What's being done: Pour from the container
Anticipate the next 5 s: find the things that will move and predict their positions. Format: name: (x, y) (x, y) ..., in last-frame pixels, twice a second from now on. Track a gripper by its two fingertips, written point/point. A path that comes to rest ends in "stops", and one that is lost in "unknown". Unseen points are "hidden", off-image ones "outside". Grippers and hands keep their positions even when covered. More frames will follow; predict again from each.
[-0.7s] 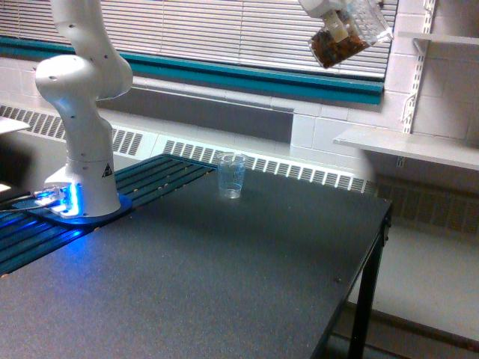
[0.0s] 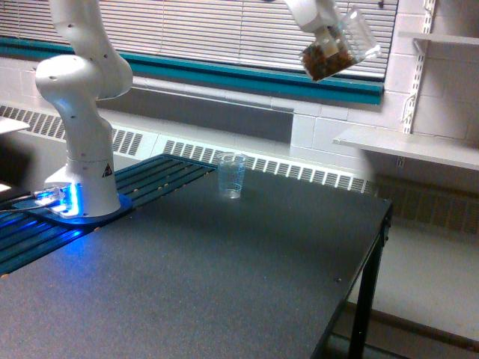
clear plastic pouring container: (341, 46) (315, 55) (289, 63) (272, 74) (256, 82) (244, 83) (234, 85) (228, 93) (225, 100) (222, 108) (220, 115)
brown granular pieces: (326, 62) (302, 69) (278, 76) (261, 86) (246, 93) (235, 93) (225, 95) (223, 101) (222, 107) (222, 114) (223, 123)
gripper: (340, 59)/(341, 59) (313, 69)/(314, 69) (288, 73)/(288, 73) (271, 83)/(271, 83) (257, 90)/(257, 90) (242, 90)/(242, 89) (233, 92)/(234, 92) (227, 100)/(228, 99) (222, 106)/(224, 105) (218, 112)/(220, 112) (217, 118)/(219, 117)

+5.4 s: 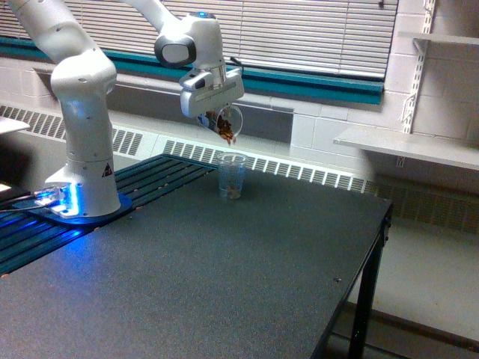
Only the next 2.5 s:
brown granular pieces: (224, 128) (226, 143) (228, 158) (230, 170) (232, 179) (234, 185)

